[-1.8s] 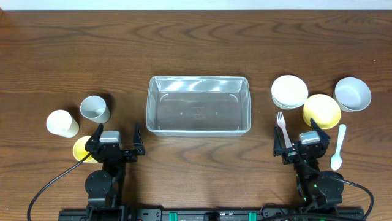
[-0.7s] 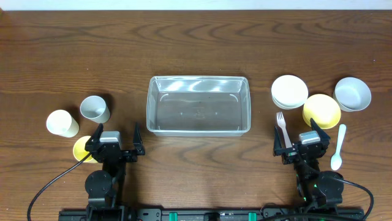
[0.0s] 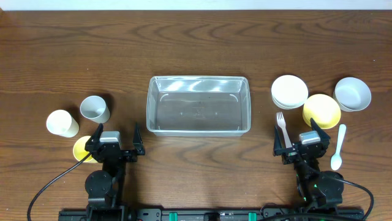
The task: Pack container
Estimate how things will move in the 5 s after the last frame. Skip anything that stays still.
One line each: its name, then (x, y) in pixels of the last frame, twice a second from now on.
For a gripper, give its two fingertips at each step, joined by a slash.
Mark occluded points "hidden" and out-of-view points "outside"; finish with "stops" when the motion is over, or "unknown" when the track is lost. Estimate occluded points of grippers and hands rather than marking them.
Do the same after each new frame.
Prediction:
grey cup: (95, 109) (95, 109) (95, 109) (95, 109) (95, 109) (95, 109) (96, 111) (98, 112) (99, 114) (112, 96) hidden
robot's left gripper: (103, 125)/(136, 125) (103, 125)/(136, 125) (97, 122)/(130, 118) (92, 119)/(126, 112) (83, 112)/(112, 99) (93, 113)/(120, 102) (104, 110)/(115, 106) (107, 109)/(111, 108) (109, 109)/(109, 108) (115, 101)/(116, 101) (174, 86)/(175, 86)
robot's right gripper: (276, 127)/(309, 120) (274, 127)/(306, 120) (275, 116)/(308, 110) (270, 103)/(300, 100) (267, 108)/(297, 106) (265, 108)/(295, 107) stops

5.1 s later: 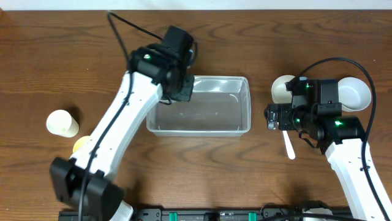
white cup: (62, 123) (62, 123) (62, 123) (62, 123) (62, 123) (62, 123) (62, 123) (65, 125) (67, 126) (104, 98) (133, 101)
robot's left gripper: (178, 90)/(179, 91) (175, 97)/(175, 97) (170, 97)/(180, 99) (149, 83)/(172, 88) (57, 104)/(83, 90) (55, 123)/(75, 106) (66, 125)/(82, 111) (72, 120)/(76, 116) (74, 118)/(74, 118) (100, 93)/(101, 93) (161, 102)/(161, 102)

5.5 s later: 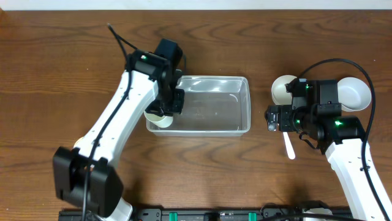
yellow cup: (89, 150) (89, 150) (89, 150) (89, 150) (89, 150) (89, 150) (89, 150) (89, 150) (90, 150) (90, 153) (91, 140)
robot's left gripper: (170, 113)/(170, 113) (174, 115)/(174, 115) (169, 119)/(173, 120) (168, 119)/(174, 121) (163, 110)/(171, 111) (85, 114)/(104, 105) (80, 142)/(96, 129) (90, 152)/(106, 139) (94, 151)/(107, 141) (99, 147)/(102, 145) (100, 146)/(101, 146)

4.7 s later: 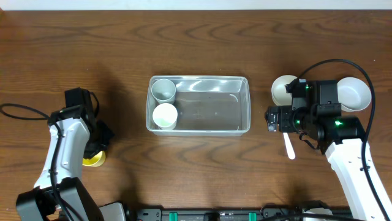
yellow cup: (91, 154) (92, 131) hidden (180, 89) (184, 94) stops
robot's left gripper: (100, 146)/(101, 146) (104, 124)/(105, 124) (176, 78)/(176, 78) (191, 90)/(192, 90) (196, 96)/(197, 97) (194, 99)/(195, 99) (190, 95)/(197, 99) (185, 84)/(200, 92) (107, 67)/(133, 65) (97, 117)/(118, 109) (101, 120)/(121, 113)
robot's right gripper: (266, 115)/(295, 114) (266, 113)/(296, 113) (272, 110)/(302, 112) (272, 110)/(302, 112) (272, 110)/(302, 112) (272, 111)/(302, 113) (272, 111)/(302, 113) (272, 110)/(302, 112) (282, 97)/(314, 101) (285, 82)/(318, 83) (267, 94)/(294, 91)

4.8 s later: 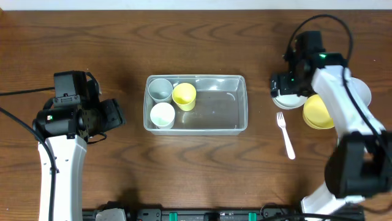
white bowl: (289, 92) (289, 92) (290, 92) (292, 86) (285, 67) hidden (223, 100) (219, 106) stops
robot's right gripper: (274, 90)/(303, 88) (265, 95)/(288, 92) (272, 93)/(282, 92) (278, 92)/(278, 92) (270, 79)/(270, 79) (221, 86)/(221, 86) (210, 108)/(210, 108) (211, 110)/(218, 102) (211, 106)/(223, 97) (299, 63)/(324, 68) (307, 97)/(328, 106)

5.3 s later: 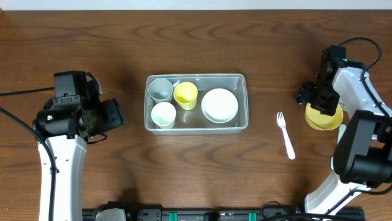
yellow bowl: (324, 112) (324, 112) (303, 97) (282, 81) (259, 79) (232, 98) (220, 105) (220, 104) (221, 102) stops
robot's right gripper: (301, 104)/(321, 112) (305, 107)/(311, 110) (309, 109)/(309, 109) (289, 97)/(289, 97) (235, 86)/(235, 86) (210, 109)/(210, 109) (210, 114)/(210, 114) (212, 113)/(217, 107) (215, 110)/(215, 110) stops

